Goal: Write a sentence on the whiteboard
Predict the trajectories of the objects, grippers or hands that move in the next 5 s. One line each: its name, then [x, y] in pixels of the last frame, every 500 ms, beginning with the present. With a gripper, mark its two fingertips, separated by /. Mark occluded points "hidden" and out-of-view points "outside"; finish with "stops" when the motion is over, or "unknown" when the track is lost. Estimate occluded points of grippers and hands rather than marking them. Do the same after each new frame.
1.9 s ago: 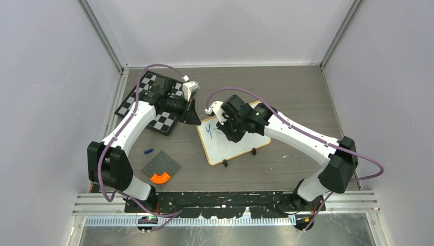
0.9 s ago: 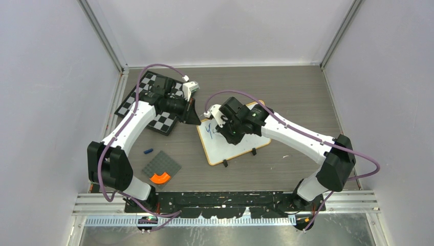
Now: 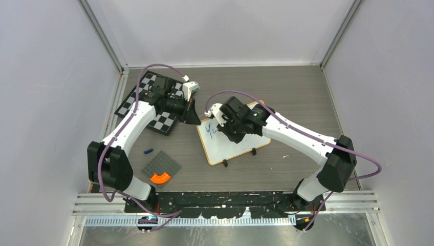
white marker pen: [228, 137] [227, 135] [229, 133] [229, 133] [230, 136] [232, 137] [232, 132] [233, 134] [234, 136] [236, 129] [235, 127]
robot's right gripper: [232, 139]/[233, 137] [230, 137]/[231, 135] [230, 137]/[232, 135] [231, 135]/[232, 133] [233, 139]/[235, 136] [235, 141]/[237, 139] [236, 135]/[237, 133] [236, 136]/[237, 133] [238, 141]/[239, 139] [238, 134]/[240, 132] [237, 131]/[239, 130]

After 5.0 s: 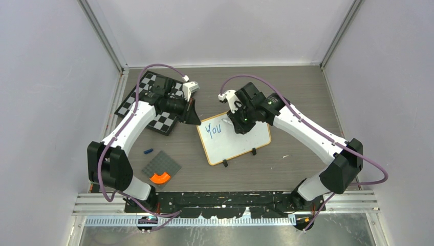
white marker pen: [235, 127] [235, 127] [233, 131] [236, 130] [238, 136] [240, 132] stops
robot's right gripper: [237, 131]/[239, 130] [236, 131]/[238, 129] [236, 136]/[237, 134] [238, 135]/[239, 133] [241, 141]/[243, 139] [242, 137]/[244, 135] [242, 137]/[244, 135] [243, 137]/[245, 135] stops

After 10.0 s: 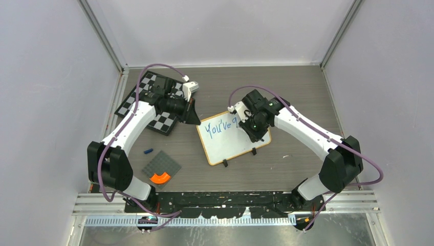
white marker pen: [250, 134] [246, 129] [253, 125] [252, 126] [253, 130] [253, 128] [252, 126] [254, 125] [255, 124] [259, 123] [259, 125]
robot's right gripper: [253, 141]/[254, 139] [249, 136]/[250, 134] [255, 132]/[257, 130] [254, 133]/[256, 131] [256, 137]/[258, 135] [256, 132]/[258, 130] [254, 132]/[256, 130] [255, 133]/[257, 131] [257, 131]/[259, 129] [263, 131]/[265, 129] [262, 128]/[263, 127]

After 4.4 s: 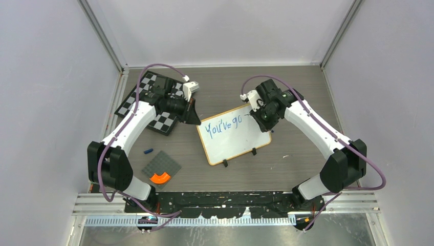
white marker pen: [259, 123] [259, 125] [260, 127] [260, 129] [256, 130] [252, 132] [243, 143] [235, 153] [236, 152] [238, 140] [232, 131]
robot's left gripper: [201, 122]/[201, 123] [201, 122]/[201, 123] [201, 122]/[201, 123] [201, 122]/[201, 123] [201, 123]/[201, 123] [201, 124]/[205, 127] [203, 126]/[205, 128] [203, 127]/[204, 128] [203, 127]/[204, 128] [196, 116]/[202, 123] [214, 119]/[212, 137]
robot's right gripper: [263, 131]/[265, 129] [262, 129]/[263, 127] [261, 128]/[262, 126] [264, 137]/[265, 135] [264, 131]/[266, 129] [251, 141]/[252, 139] [242, 153]/[243, 151] [239, 159]/[240, 156] [238, 158]/[239, 156] [238, 148]/[239, 146] [229, 141]/[230, 140]

